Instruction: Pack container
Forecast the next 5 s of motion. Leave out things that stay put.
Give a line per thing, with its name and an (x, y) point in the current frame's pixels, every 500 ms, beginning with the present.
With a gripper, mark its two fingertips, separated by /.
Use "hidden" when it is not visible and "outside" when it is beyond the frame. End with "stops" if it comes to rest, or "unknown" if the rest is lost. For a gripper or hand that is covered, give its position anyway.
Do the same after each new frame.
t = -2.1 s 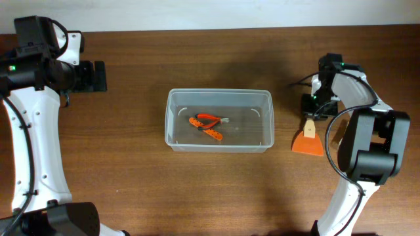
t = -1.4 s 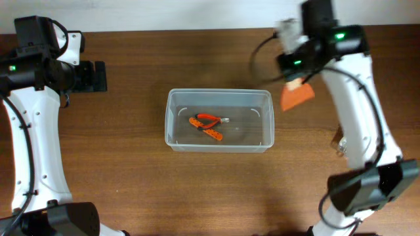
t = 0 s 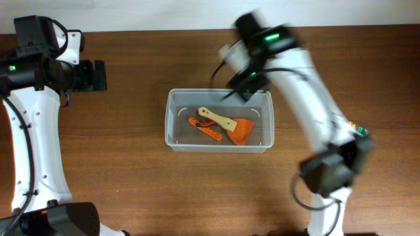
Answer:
clear pack of colourful screwdrivers: (353, 140) (353, 140) (353, 140) (353, 140) (353, 140) (353, 140) (353, 140) (351, 139) (317, 121) (283, 102) (251, 87)
robot's right gripper: (242, 93)/(267, 73) (376, 84)/(413, 106) (347, 118)/(375, 138) (339, 127)/(367, 143) (339, 134)/(366, 150) (337, 135)/(364, 151) (341, 137)/(360, 148) (344, 139)/(357, 146) (343, 139)/(356, 147) (335, 87)/(351, 90) (242, 97)/(248, 83)

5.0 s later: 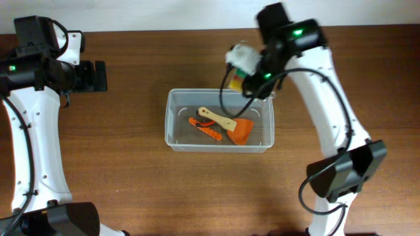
clear pack of colourful screwdrivers: (252, 85) (242, 114) (246, 127) stops
robot's left gripper: (68, 79)/(106, 77) (68, 79)/(106, 77) (68, 79)/(106, 77) (84, 62)/(122, 69) (75, 25)/(116, 32) (76, 67)/(118, 71) (83, 130)/(125, 129) (82, 156)/(122, 152) (87, 177)/(125, 175) stops
robot's right gripper: (244, 96)/(250, 81) (241, 128)/(244, 116) (240, 135)/(247, 113) (255, 74)/(277, 50) (320, 41)/(355, 28) (356, 71)/(401, 65) (317, 144)/(358, 137) (310, 165)/(348, 158) (310, 165)/(348, 159) (292, 161)/(330, 148) (293, 147)/(329, 142)

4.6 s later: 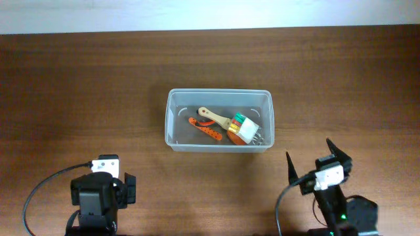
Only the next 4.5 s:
robot's left gripper: (87, 177)/(125, 175) (87, 177)/(124, 175) (87, 177)/(124, 175) (87, 177)/(124, 175) (106, 146)/(144, 149) (112, 148)/(147, 149) (115, 148)/(150, 150) stops
robot's right gripper: (288, 153)/(325, 140) (294, 146)/(330, 142) stops

